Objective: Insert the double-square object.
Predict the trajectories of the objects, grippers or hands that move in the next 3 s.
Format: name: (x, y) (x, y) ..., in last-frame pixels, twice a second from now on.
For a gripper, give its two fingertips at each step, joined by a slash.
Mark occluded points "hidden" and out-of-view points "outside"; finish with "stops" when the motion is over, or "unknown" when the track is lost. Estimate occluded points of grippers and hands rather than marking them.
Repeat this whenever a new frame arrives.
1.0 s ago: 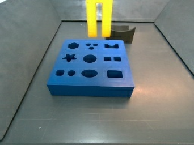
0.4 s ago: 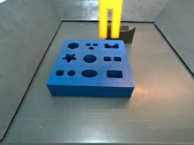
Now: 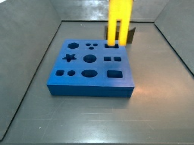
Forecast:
yellow double-square peg: (120, 15) (126, 25) (119, 31) (118, 32) stops
gripper: outside (134, 14)/(119, 14) (127, 21)/(113, 21) (126, 23)/(112, 22) stops

